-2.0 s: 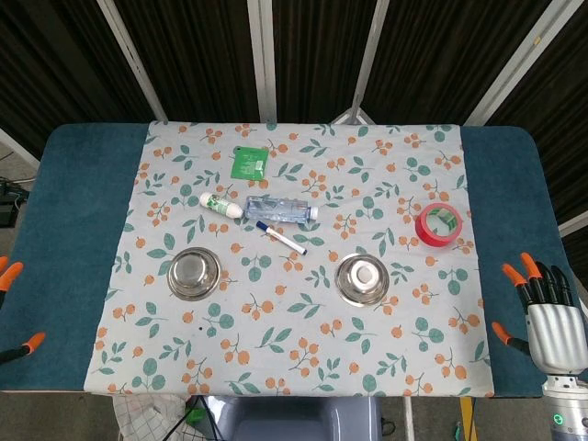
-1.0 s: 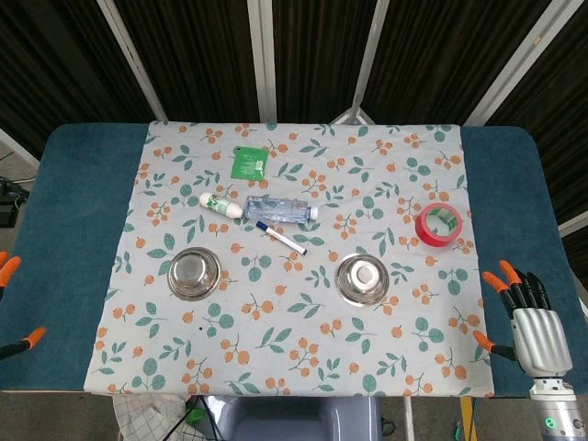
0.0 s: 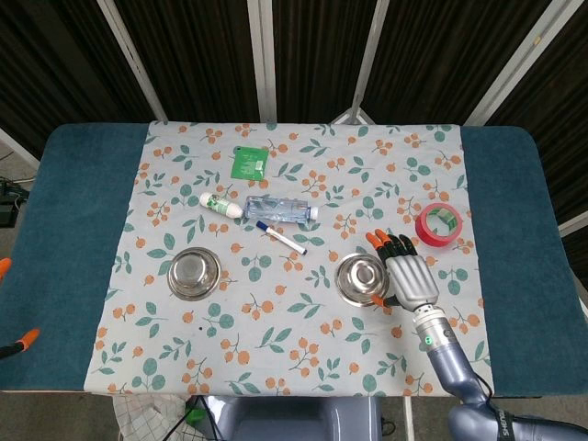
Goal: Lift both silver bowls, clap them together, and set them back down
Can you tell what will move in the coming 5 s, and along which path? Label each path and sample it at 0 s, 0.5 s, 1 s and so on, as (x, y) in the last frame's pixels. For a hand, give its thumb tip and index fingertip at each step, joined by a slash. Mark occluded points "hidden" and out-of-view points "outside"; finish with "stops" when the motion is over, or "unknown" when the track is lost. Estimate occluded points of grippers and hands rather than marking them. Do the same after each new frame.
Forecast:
silver bowl: (361, 279) (361, 279) (361, 280) (362, 281) (357, 282) (359, 279) (379, 262) (397, 257) (401, 257) (404, 255) (406, 255)
left robot hand: (38, 331)/(10, 261) (40, 330)/(14, 260) (41, 330)/(15, 261) (42, 329)/(17, 261) (43, 328)/(18, 260) (78, 321)/(69, 251) (134, 290)/(145, 222) (185, 297)/(202, 237) (187, 300)/(209, 244) (190, 299)/(211, 247) (192, 300)/(214, 256)
right robot hand: (373, 297)/(367, 234) (355, 307)/(346, 247) (357, 306)/(349, 249) (360, 307)/(352, 254) (355, 307)/(348, 256) (358, 304)/(352, 251) (378, 289)/(375, 232) (395, 284)/(394, 228) (400, 284)/(399, 228) (401, 282)/(403, 227) (402, 281)/(405, 226)

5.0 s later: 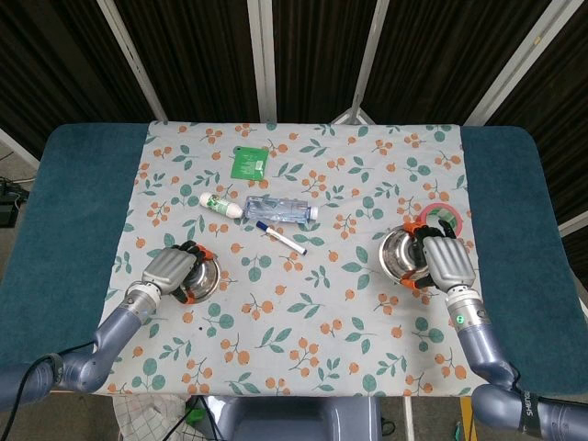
silver bowl: (194, 277) (193, 273) (196, 267) (203, 232) (213, 220) (228, 227) (247, 238) (258, 246) (243, 240) (252, 246) (266, 251)
silver bowl: (406, 255) (407, 253) (406, 251) (382, 240) (349, 228) (326, 228) (304, 239) (290, 251) (304, 242) (291, 251) (294, 252)
left robot hand: (192, 300)/(214, 256) (191, 298)/(210, 252) (196, 292)/(212, 245) (209, 262)/(213, 204) (221, 252)/(218, 190) (237, 259)/(235, 195) (256, 270)/(255, 206) (267, 279)/(266, 214) (252, 276)/(248, 210) (260, 279)/(258, 216) (274, 283)/(273, 220)
right robot hand: (402, 281)/(405, 226) (403, 279)/(405, 223) (401, 277)/(404, 220) (375, 269)/(382, 210) (343, 256)/(347, 194) (321, 256)/(323, 195) (300, 269)/(300, 207) (285, 280)/(283, 219) (297, 270)/(298, 209) (287, 281)/(286, 219) (287, 283)/(286, 220)

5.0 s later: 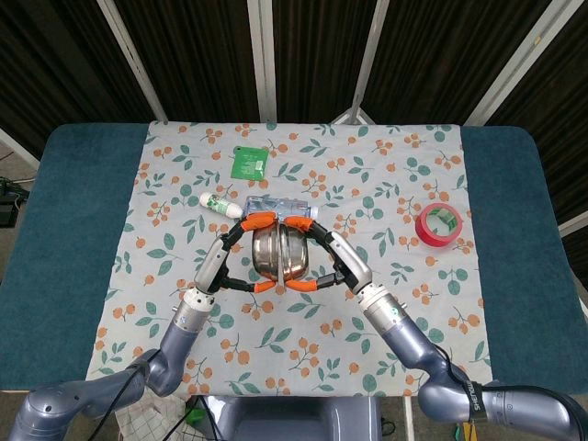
silver bowl: (266, 251) (228, 237) (187, 238) (159, 262) (187, 261) (211, 264) (231, 264) (236, 264) stops
silver bowl: (294, 252) (331, 234) (362, 236) (378, 256) (379, 260) (385, 258) (389, 258) (384, 258) stops
left robot hand: (274, 283)/(273, 220) (235, 272)/(235, 210) (192, 268)/(197, 213) (161, 289)/(172, 237) (189, 286)/(201, 236) (213, 289)/(227, 242) (232, 288)/(247, 239) (235, 286)/(252, 226) (215, 278)/(229, 214) (141, 277)/(147, 205) (102, 345)/(113, 272)
right robot hand: (287, 283)/(286, 220) (322, 265)/(324, 203) (359, 267)/(356, 206) (382, 283)/(366, 231) (385, 284)/(366, 238) (392, 283)/(373, 237) (395, 283)/(377, 234) (393, 280)/(375, 224) (405, 261)/(400, 198) (457, 232)/(477, 165) (461, 301)/(470, 232)

